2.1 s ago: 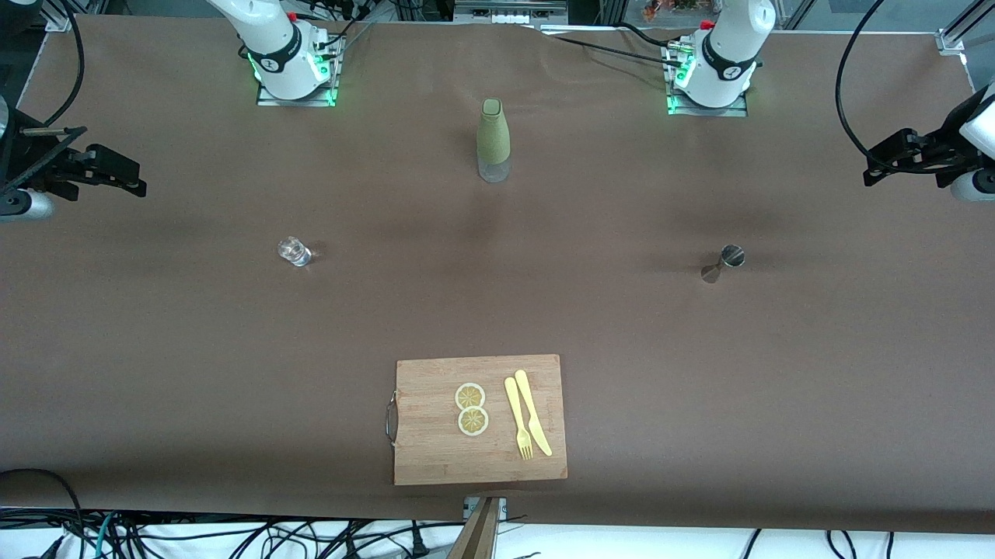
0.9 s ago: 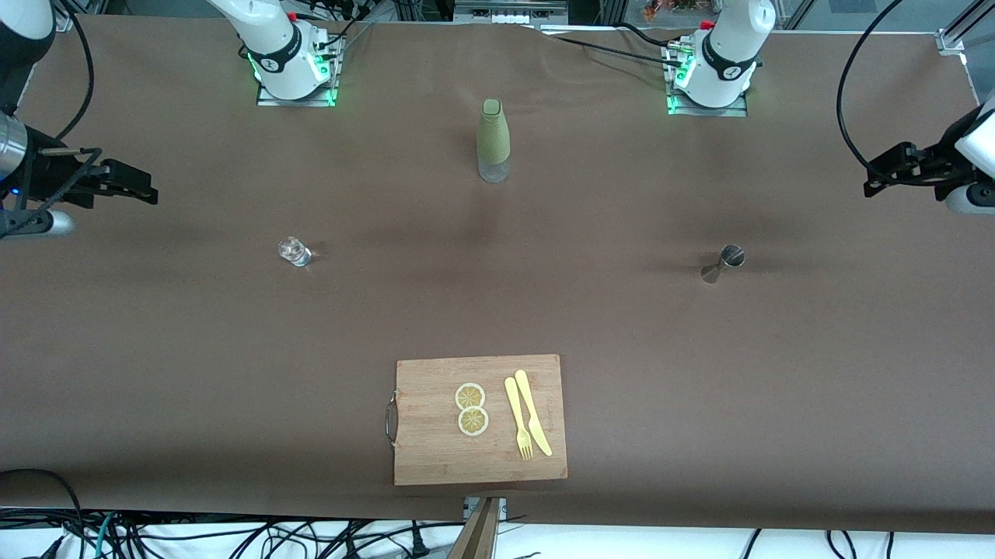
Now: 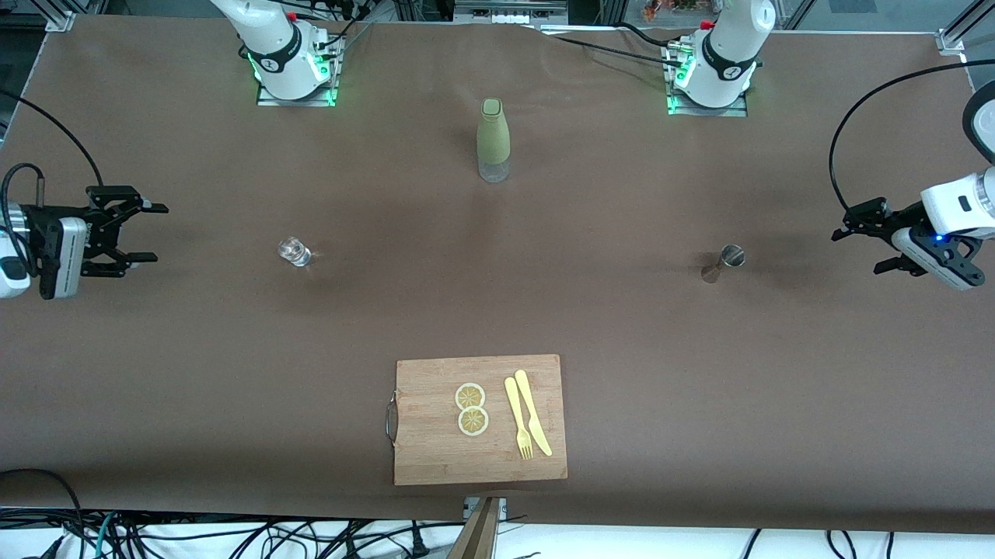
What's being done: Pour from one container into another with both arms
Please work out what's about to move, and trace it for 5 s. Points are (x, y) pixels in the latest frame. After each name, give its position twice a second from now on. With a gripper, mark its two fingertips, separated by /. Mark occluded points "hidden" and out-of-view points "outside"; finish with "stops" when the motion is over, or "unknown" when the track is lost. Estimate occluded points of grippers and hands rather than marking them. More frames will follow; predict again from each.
robot's left gripper: (836, 238)/(875, 268) (816, 252)/(839, 290) (790, 262)/(804, 302) (769, 244)/(774, 283) (732, 253)/(735, 290) (710, 250)/(711, 286) (705, 247)/(705, 282) (705, 249)/(705, 280) (708, 250)/(708, 273) stops
robot's right gripper: (157, 256)/(166, 211) (195, 264)/(191, 218) (248, 280)/(244, 239) (275, 282)/(272, 244) (300, 281)/(296, 244) (306, 276)/(302, 239) (309, 267)/(304, 230) (310, 265)/(305, 228) (311, 265)/(306, 229) (317, 261)/(313, 232) (321, 254)/(318, 238)

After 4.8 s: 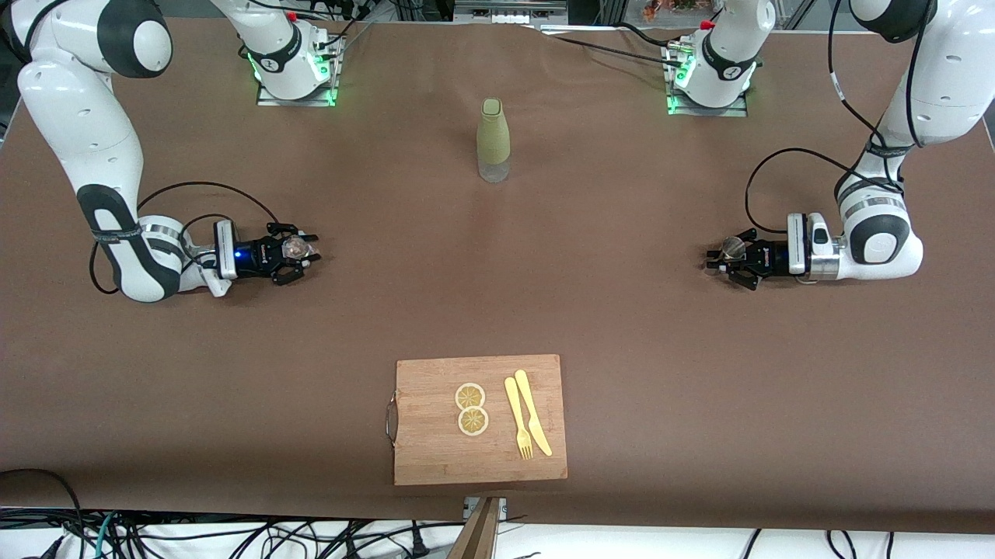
small clear glass: (295, 250) (296, 250) (303, 254) (311, 261) (316, 269) (320, 274) (348, 284) (399, 286) (436, 273) (472, 261) (493, 258)
metal jigger: (724, 256) (725, 256) (728, 257) (719, 261) (682, 270) (640, 276) (598, 273) (566, 273) (549, 273) (541, 273) (553, 282)
robot's left gripper: (707, 257)/(707, 266) (708, 256)/(708, 265) (710, 255)/(710, 264) (708, 260)/(708, 270) (662, 271)/(662, 281) (624, 277)/(624, 287) (583, 274)/(583, 284) (555, 274)/(556, 284) (544, 273)/(546, 283) (537, 272)/(539, 282) (557, 285)/(558, 295)
robot's right gripper: (320, 255)/(318, 237) (321, 253)/(319, 239) (321, 253)/(319, 241) (340, 263)/(338, 254) (342, 268)/(341, 261) (347, 273)/(345, 266) (377, 285)/(375, 277) (440, 289)/(439, 281) (469, 275)/(467, 267) (505, 263)/(503, 254) (525, 262)/(524, 254)

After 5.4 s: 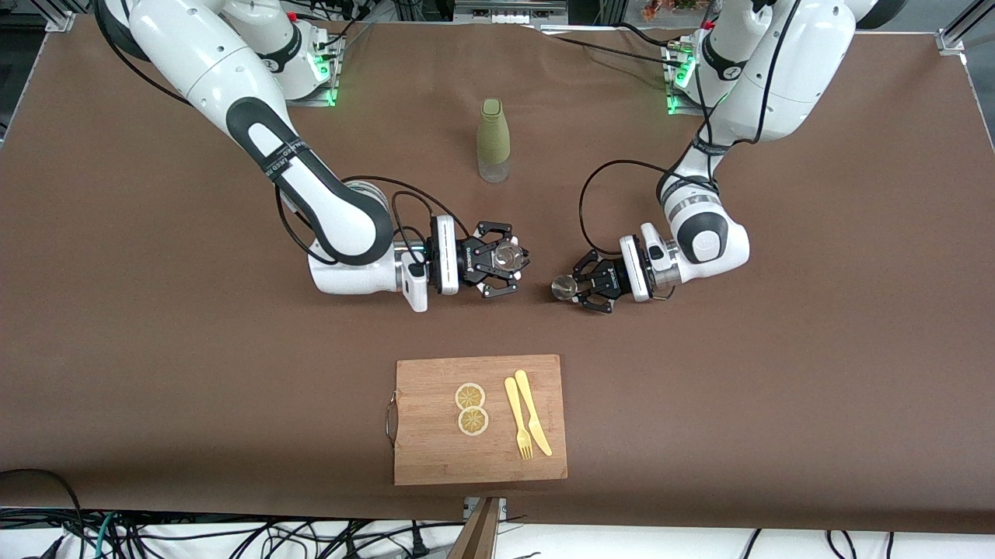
small clear glass: (507, 256) (517, 256) (523, 260) (527, 264) (531, 268) (532, 272) (530, 273) (530, 273) (525, 275) (462, 279) (391, 274)
metal jigger: (561, 289) (548, 289) (545, 289) (544, 290) (543, 290) (540, 284) (542, 292) (543, 294) (544, 295) (568, 299) (630, 284)
robot's left gripper: (557, 290)/(560, 299) (541, 290)/(544, 299) (540, 293)/(544, 302) (539, 298)/(543, 307) (531, 297)/(535, 306) (525, 291)/(530, 300) (532, 296)/(536, 304) (533, 297)/(538, 305) (534, 299)/(539, 307) (555, 304)/(560, 313) (594, 285)/(597, 295)
robot's right gripper: (536, 260)/(536, 252) (543, 261)/(543, 253) (550, 263)/(550, 255) (556, 265)/(557, 257) (555, 272)/(556, 264) (555, 277)/(556, 269) (553, 278)/(554, 270) (553, 279)/(554, 271) (550, 281)/(550, 273) (496, 282)/(495, 273) (396, 270)/(393, 261)

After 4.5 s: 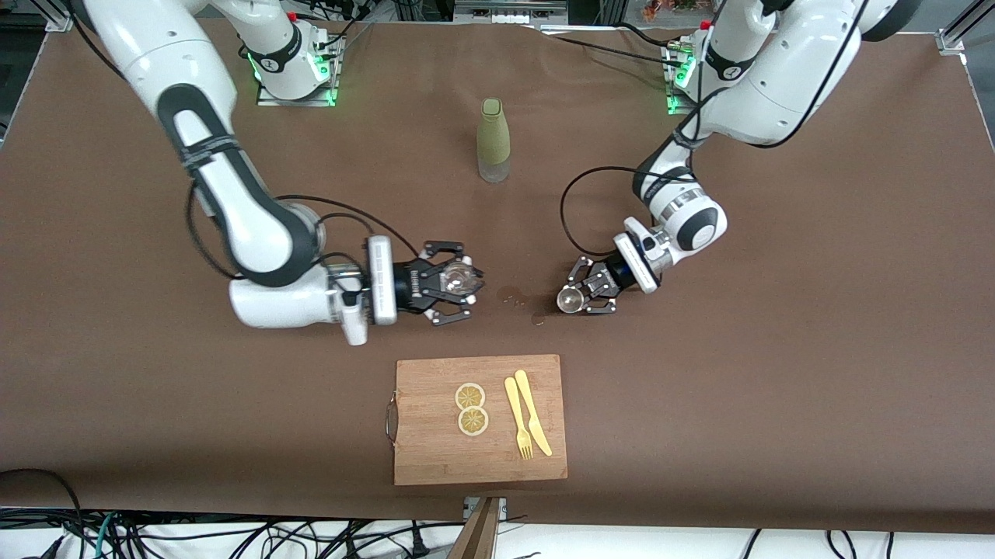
small clear glass: (459, 279) (387, 274) (316, 268) (292, 269) (300, 276) stops
metal jigger: (569, 300) (633, 283) (697, 266) (731, 262) (740, 265) (748, 265) stops
robot's left gripper: (557, 303)/(562, 312) (598, 284)/(601, 294) (691, 263)/(693, 273) (719, 264)/(720, 273) (729, 266)/(730, 275) (732, 265)/(734, 276) (738, 251)/(742, 288) (743, 251)/(747, 290) (775, 262)/(779, 301) (822, 257)/(826, 301) (828, 234)/(846, 282)
robot's right gripper: (492, 282)/(491, 272) (390, 270)/(388, 261) (323, 263)/(320, 256) (322, 264)/(320, 258) (330, 277)/(329, 271) (330, 280)/(329, 273) (333, 279)/(330, 270) (320, 289)/(311, 256) (293, 286)/(283, 249) (248, 294)/(238, 253) (215, 288)/(205, 244)

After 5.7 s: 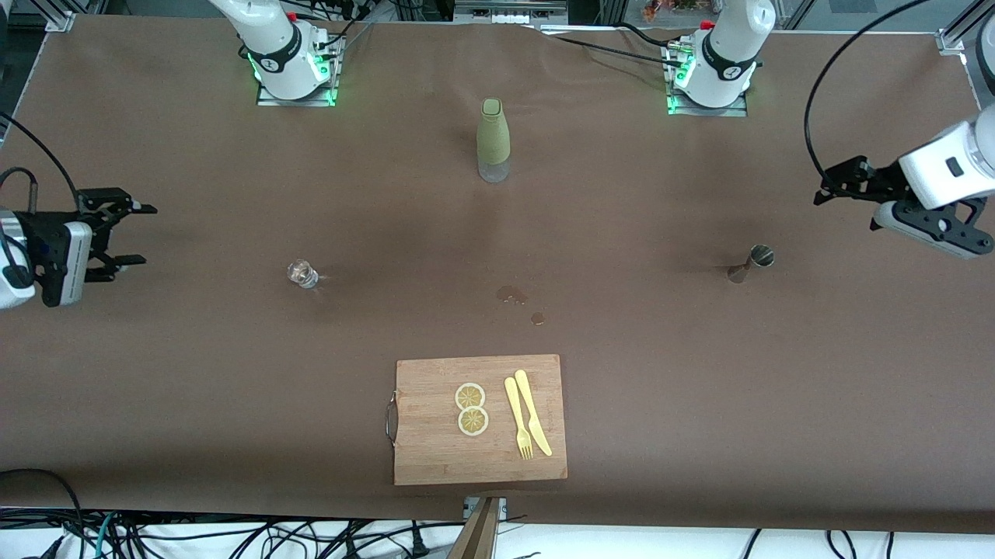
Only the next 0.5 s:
robot's left gripper: (818, 199)/(870, 221) (803, 174)/(864, 184)
robot's right gripper: (142, 257)/(153, 211) (91, 216)/(132, 186)

